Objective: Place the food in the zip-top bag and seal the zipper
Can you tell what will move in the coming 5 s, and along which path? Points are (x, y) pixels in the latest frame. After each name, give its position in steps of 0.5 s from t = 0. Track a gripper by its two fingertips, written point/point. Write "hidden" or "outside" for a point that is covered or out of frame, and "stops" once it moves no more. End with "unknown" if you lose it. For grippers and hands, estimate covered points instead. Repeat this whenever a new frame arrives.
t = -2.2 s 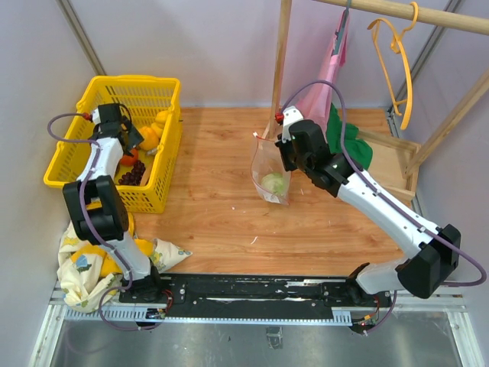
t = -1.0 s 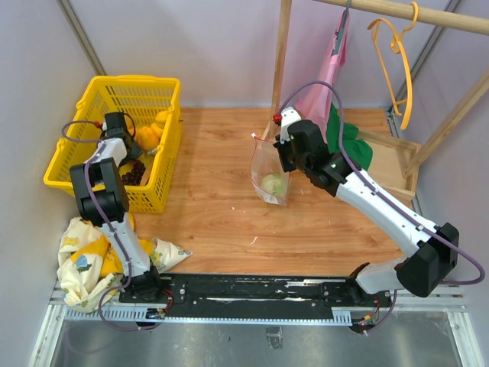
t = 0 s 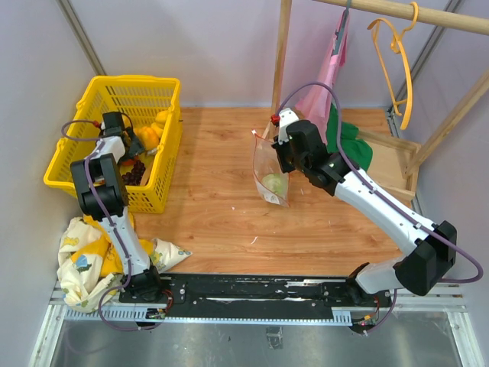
orange fruit: (128, 158) (127, 157) (127, 157) (127, 157) (128, 160) (129, 161) (129, 152) (129, 136) hidden (205, 130) (234, 154)
robot's left gripper: (120, 164)/(138, 153) (119, 157)/(134, 147) (116, 140)/(130, 131) (114, 154)/(134, 141) (119, 165)/(138, 151) (122, 168)/(139, 156) (119, 158)/(136, 147) (119, 138)/(138, 127) (139, 113)/(163, 106) (193, 127)/(217, 128) (232, 147)/(253, 158)

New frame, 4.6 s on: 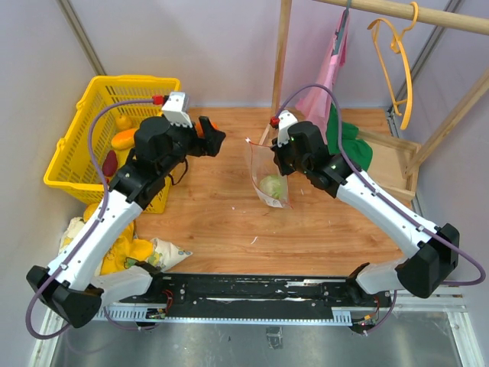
clear zip-top bag: (267, 174) (271, 177) (271, 178) (268, 179) (268, 179) (269, 180) (269, 181) (266, 181) (265, 182) (264, 183) (263, 190)
green cabbage: (270, 187) (272, 189) (274, 191) (274, 194) (277, 195) (278, 196) (278, 196) (277, 196) (276, 195) (276, 195) (278, 206)
orange fruit: (205, 130) (240, 159) (256, 171) (262, 178) (261, 177) (261, 182) (264, 192) (264, 196) hidden (260, 196) (261, 206)
robot's left gripper: (201, 129)/(224, 133) (240, 151)/(260, 165) (264, 163)/(282, 181) (261, 166)/(279, 183) (255, 168)/(275, 182) (249, 164)/(273, 178) (248, 164)/(271, 177) (265, 187)/(282, 206) (268, 195)/(279, 215) (272, 211)/(275, 221) (275, 215)/(275, 215)
robot's right gripper: (275, 160)/(275, 159) (275, 160)/(275, 160) (273, 162)/(274, 162) (271, 164)/(272, 164) (269, 165)/(269, 165) (267, 166)/(267, 166) (267, 166)/(268, 166) (267, 166)/(268, 166) (267, 167)/(267, 167) (267, 167)/(267, 167) (264, 169)/(272, 164)

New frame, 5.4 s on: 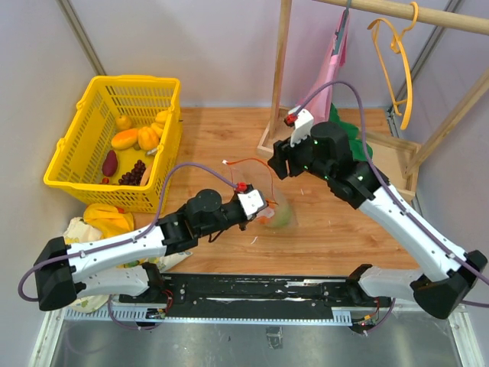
clear zip-top bag: (262, 196) (260, 195) (258, 195) (259, 191) (261, 186) (263, 185) (264, 183) (265, 179) (266, 174) stops
green cabbage: (280, 215) (278, 213) (276, 212) (277, 207) (277, 200) (277, 195) (277, 190) stops
orange fruit: (261, 213) hidden hidden hidden hidden hidden (256, 193) (257, 187) (258, 182) stops
robot's left gripper: (268, 203)/(268, 203) (261, 194)/(261, 194) (272, 199)/(272, 199) (271, 199)/(271, 199) (273, 196)/(274, 198) (248, 178)/(261, 184) (229, 183)/(244, 184) (239, 188)/(239, 188) (242, 170)/(242, 170) (238, 170)/(245, 171) (219, 155)/(242, 159)
robot's right gripper: (268, 162)/(283, 153) (267, 165)/(283, 155) (256, 171)/(271, 159) (265, 177)/(266, 177) (271, 164)/(271, 164) (271, 162)/(272, 162) (271, 161)/(271, 161) (277, 158)/(278, 158) (284, 157)/(284, 157) (278, 158)/(279, 158) (278, 158)/(278, 158)

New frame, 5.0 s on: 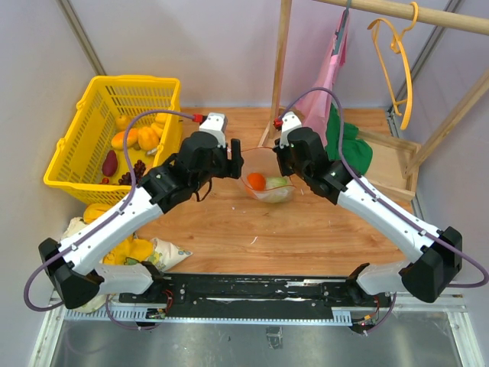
yellow bell pepper: (147, 138) hidden (147, 138) (148, 138) (149, 138) (149, 138) (145, 131) (135, 121) (138, 107) (187, 128) (228, 152)
robot's left gripper: (220, 155)/(242, 159) (158, 126)/(186, 122) (118, 121)/(144, 112) (129, 138)/(151, 129) (136, 136)/(156, 128) (141, 138)/(157, 133) (135, 129)/(153, 124) (122, 121)/(141, 115) (133, 110)/(152, 104) (182, 121)/(200, 125) (231, 146)/(244, 163)
robot's right gripper: (278, 158)/(278, 158) (278, 158)/(278, 158) (277, 159)/(277, 159) (275, 160)/(275, 160) (274, 160)/(274, 160) (274, 161)/(274, 161) (273, 161)/(273, 161) stops

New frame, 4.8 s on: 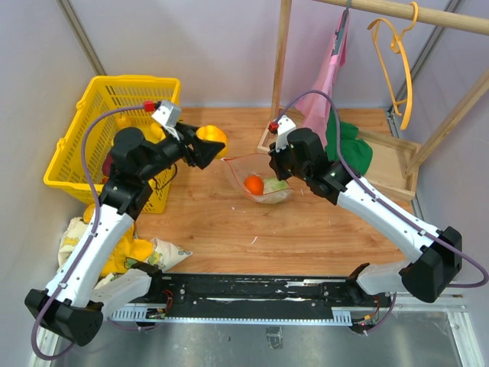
yellow bell pepper: (212, 142) (247, 163) (252, 170) (246, 168) (255, 181) (259, 190) (261, 195) stops
robot's left gripper: (208, 132)/(224, 143) (246, 151)/(258, 171) (252, 160)/(265, 178) (242, 160)/(257, 175) (239, 158)/(257, 175) (238, 158)/(257, 174) (210, 152)/(234, 160) (155, 137)/(182, 132) (125, 138)/(147, 127) (133, 146)/(151, 135) (142, 157)/(159, 148)

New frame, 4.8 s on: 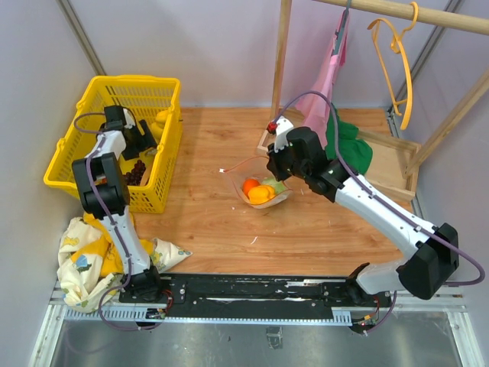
small white vegetable: (152, 151) (152, 151) (151, 148) (147, 145) (137, 129) (141, 109) (176, 118) (226, 150) hidden hidden hidden
robot's left gripper: (139, 156)/(157, 146) (143, 153)/(157, 146) (140, 154)/(151, 148) (142, 152)/(148, 149) (129, 132)/(135, 129) (128, 114)/(136, 111) (165, 112)/(173, 112) (217, 144)/(224, 147) (253, 178)/(259, 184) (247, 178)/(253, 183) (235, 175)/(251, 185)

